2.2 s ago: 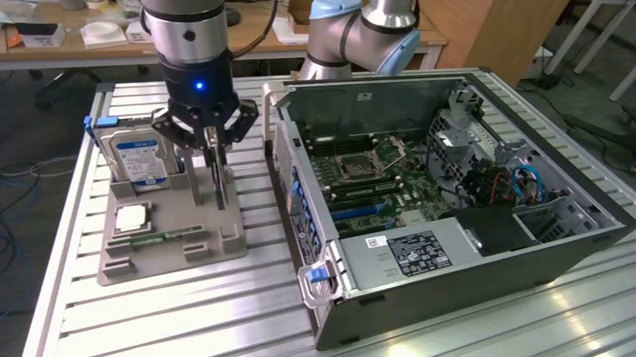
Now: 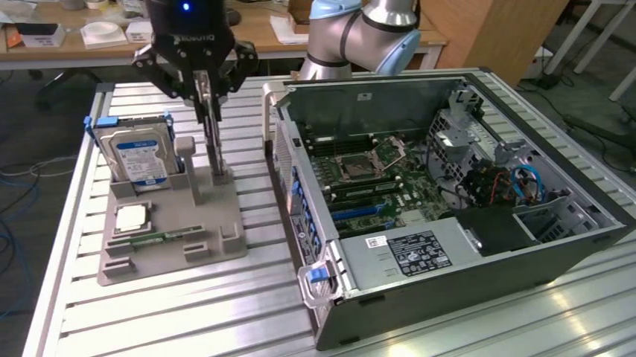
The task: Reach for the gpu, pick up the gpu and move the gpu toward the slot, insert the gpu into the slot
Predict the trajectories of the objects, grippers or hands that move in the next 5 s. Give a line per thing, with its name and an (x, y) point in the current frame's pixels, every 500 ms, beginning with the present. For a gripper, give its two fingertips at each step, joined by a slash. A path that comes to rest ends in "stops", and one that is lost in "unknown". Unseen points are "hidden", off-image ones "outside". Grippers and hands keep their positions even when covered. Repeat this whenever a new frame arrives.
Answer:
graphics card: (210, 125) (210, 113) (217, 106) (232, 105) (248, 103) (264, 102) (280, 101) (296, 100) (312, 99) (329, 98) (345, 97)
gripper: (216, 120)/(203, 121) (215, 108)/(202, 110) (225, 105)/(212, 106) (239, 103)/(227, 104) (254, 101)/(242, 102) (269, 100)/(257, 101) (283, 98)/(271, 99) (298, 97)/(287, 98) (314, 95)/(303, 96) (330, 94)/(319, 95) (345, 92)/(334, 93)

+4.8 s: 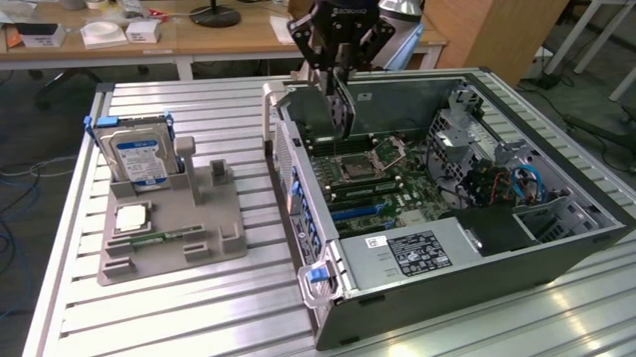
graphics card: (339, 97) (354, 96) (369, 94) (383, 93) (396, 92) (406, 91) stops
gripper: (339, 93)/(328, 94) (354, 91)/(343, 92) (368, 90)/(358, 91) (382, 89)/(372, 89) (395, 87)/(386, 88) (407, 86)/(398, 87) stops

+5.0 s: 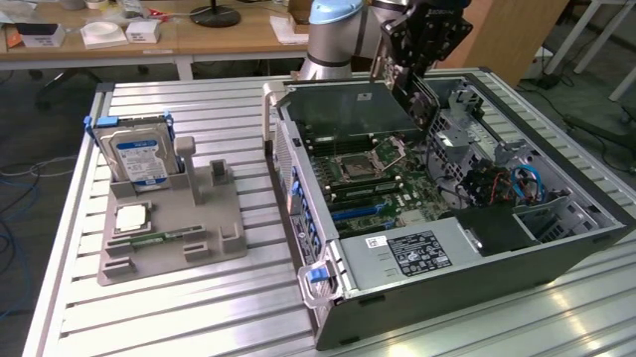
graphics card: (409, 90) (407, 90) (405, 90) (403, 90) (402, 91) (400, 92) (399, 93) (397, 94) (396, 96) stops
gripper: (411, 86)/(402, 87) (410, 86)/(401, 88) (409, 86)/(401, 88) (408, 86)/(401, 89) (407, 86)/(401, 89) (406, 87)/(400, 91) (405, 89)/(400, 93) (404, 91)/(399, 96) (403, 93)/(399, 98) stops

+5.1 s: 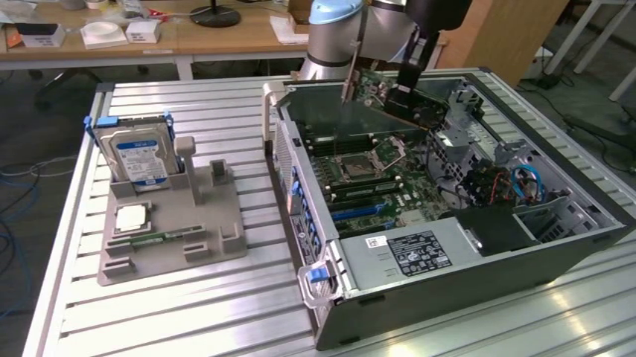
graphics card: (395, 99) (394, 101) (393, 104) (393, 106) (391, 108) (390, 110) (390, 112) (390, 114) (390, 116) (391, 119) (392, 122)
gripper: (402, 97)/(399, 103) (401, 99)/(399, 105) (400, 101)/(399, 107) (398, 103)/(398, 109) (397, 105)/(397, 112) (395, 108)/(397, 114) (395, 109)/(397, 116) (396, 111)/(398, 117) (396, 113)/(399, 120) stops

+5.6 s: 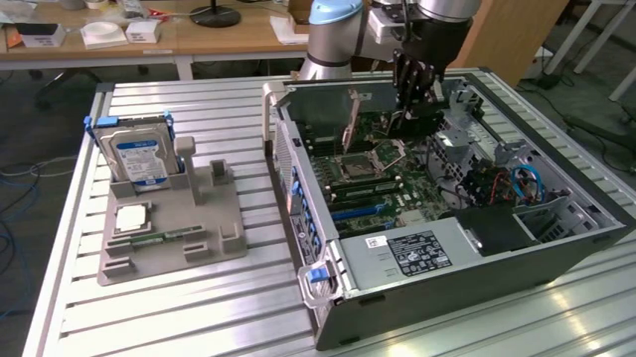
graphics card: (394, 126) (390, 129) (385, 132) (382, 136) (381, 141) (381, 147) (381, 152) (381, 153) (381, 155) (381, 158) (382, 161)
gripper: (399, 121)/(402, 128) (395, 124)/(398, 131) (390, 127)/(394, 134) (389, 132)/(393, 139) (388, 138)/(392, 145) (389, 145)/(392, 152) (387, 148)/(391, 155) (386, 149)/(390, 156) (386, 151)/(389, 158) (387, 154)/(390, 161) (388, 157)/(391, 164)

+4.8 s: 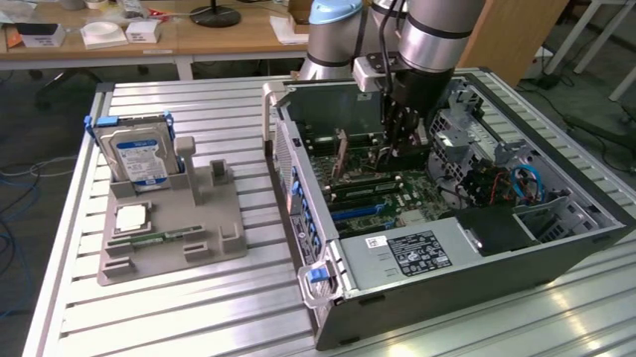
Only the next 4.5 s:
graphics card: (382, 160) (382, 163) (382, 165) (381, 167) (381, 171) (376, 175) (370, 179) (366, 183) (363, 187) (360, 190)
gripper: (387, 156)/(391, 163) (388, 159)/(391, 166) (387, 160)/(391, 167) (386, 162)/(390, 170) (387, 167)/(391, 174) (383, 170)/(387, 177) (374, 175)/(378, 182) (371, 179)/(375, 186) (369, 182)/(372, 189) (365, 185)/(369, 193)

